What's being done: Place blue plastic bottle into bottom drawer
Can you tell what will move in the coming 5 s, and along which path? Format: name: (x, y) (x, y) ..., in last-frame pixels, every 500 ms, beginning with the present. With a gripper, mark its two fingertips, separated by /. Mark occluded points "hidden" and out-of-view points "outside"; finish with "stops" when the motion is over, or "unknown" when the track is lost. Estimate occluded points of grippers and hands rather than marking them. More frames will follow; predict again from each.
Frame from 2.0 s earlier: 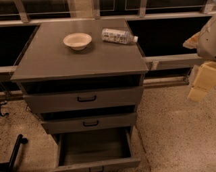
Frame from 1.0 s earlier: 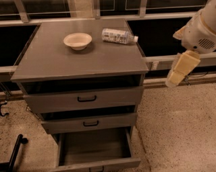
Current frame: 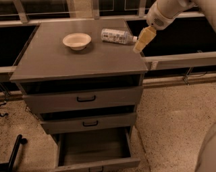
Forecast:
robot gripper with yellow fingers: (136, 51)/(146, 19) (134, 51)/(145, 21) (133, 51)/(144, 23) (128, 51)/(140, 25) (124, 49)/(136, 26) (120, 48)/(133, 26) (117, 47)/(130, 27) (115, 47)/(129, 28) (114, 47)/(127, 29) (114, 46)/(127, 28) (114, 45)/(127, 28)

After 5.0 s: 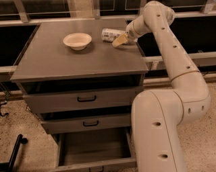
plastic bottle with blue and white label: (118, 37) (118, 37) (118, 37) (118, 37) (118, 37) (118, 37) (118, 37) (117, 36) (114, 37) (111, 37) (106, 36)
robot gripper with yellow fingers: (114, 45)/(127, 28) (114, 45)/(127, 26) (114, 45)/(128, 25) (114, 45)/(127, 25) (114, 45)/(127, 25) (114, 45)/(126, 26) (115, 46)/(126, 28) (115, 46)/(124, 32) (117, 45)/(123, 34) (118, 42)/(122, 35) (119, 40)/(121, 36)

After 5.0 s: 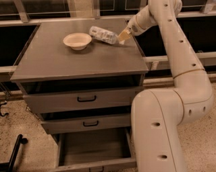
plastic bottle with blue and white label: (106, 36) (103, 37) (103, 37) (103, 37) (103, 37) (103, 37) (103, 37) (103, 37) (103, 36) (103, 35) (103, 31)
robot gripper with yellow fingers: (119, 40)/(121, 36) (115, 44)/(125, 27) (113, 45)/(126, 22) (109, 44)/(122, 21) (104, 43)/(117, 21) (102, 46)/(115, 24) (101, 49)/(113, 29) (101, 49)/(112, 31) (104, 47)/(111, 33) (105, 44)/(110, 33) (105, 41)/(110, 30)

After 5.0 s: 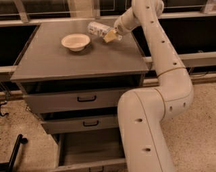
plastic bottle with blue and white label: (103, 31) (108, 26) (115, 26) (114, 24) (116, 21) (125, 17) (139, 11) (141, 21) (143, 32) (135, 52) (129, 79)
robot gripper with yellow fingers: (105, 41)/(110, 30) (113, 35)/(118, 22) (122, 35)/(127, 21) (120, 34)/(126, 19) (123, 32)/(129, 15) (133, 30)/(139, 11) (147, 28)/(155, 3) (150, 38)/(158, 13) (152, 48)/(160, 23) (145, 68)/(150, 44) (138, 93)/(141, 71)

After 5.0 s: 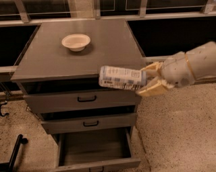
plastic bottle with blue and white label: (129, 79) (125, 89) (124, 92) (119, 101) (114, 110) (108, 120) (101, 132) (100, 135) (99, 139) (98, 143) (98, 145)
robot gripper with yellow fingers: (138, 93)/(141, 71) (134, 103)/(136, 81) (133, 105)/(134, 84) (128, 113)/(129, 93) (122, 121)/(123, 103) (116, 130)/(117, 112) (110, 140)/(109, 123) (109, 142)/(107, 126) (108, 146)/(106, 130) (107, 149)/(105, 134) (106, 151)/(103, 136)

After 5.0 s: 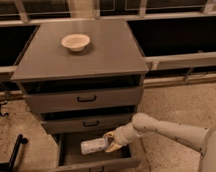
plastic bottle with blue and white label: (98, 145) (98, 145) (97, 145) (96, 145) (96, 146) (95, 148) (94, 149) (93, 151) stops
robot gripper with yellow fingers: (106, 151)/(103, 136) (105, 151)/(103, 137) (104, 150)/(102, 137) (103, 150)/(101, 137) (103, 151)/(102, 138) (102, 154)/(101, 141) (100, 155)/(100, 143) (100, 156)/(99, 144) stops

